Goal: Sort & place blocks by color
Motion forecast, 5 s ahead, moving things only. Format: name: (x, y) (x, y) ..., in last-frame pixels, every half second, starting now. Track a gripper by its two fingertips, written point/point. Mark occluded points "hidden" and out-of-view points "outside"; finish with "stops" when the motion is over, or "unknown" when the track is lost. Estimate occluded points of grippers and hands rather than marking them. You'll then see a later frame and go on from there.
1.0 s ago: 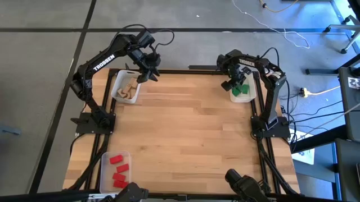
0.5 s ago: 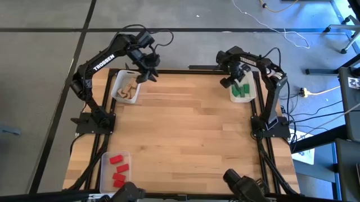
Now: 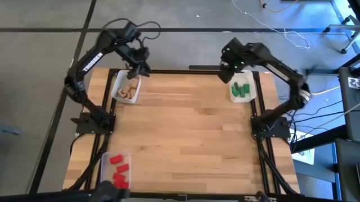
robot's left gripper: (152, 72)/(150, 76) (135, 70)/(135, 76) (111, 81)/(113, 87) (81, 92)/(85, 97) (75, 89)/(80, 94) (98, 81)/(101, 87) (113, 81)/(116, 87) (128, 83)/(131, 89) (138, 89)/(140, 94) (142, 98)/(143, 103) (142, 100)/(142, 106)
robot's right gripper: (226, 74)/(229, 70) (224, 79)/(226, 74) (226, 87)/(227, 83) (229, 91)/(230, 87) (230, 94)/(231, 90) (231, 95)/(232, 91) (228, 97)/(229, 93) (227, 98)/(228, 94) (226, 100)/(227, 95) (224, 103)/(226, 98) (224, 105)/(225, 101)

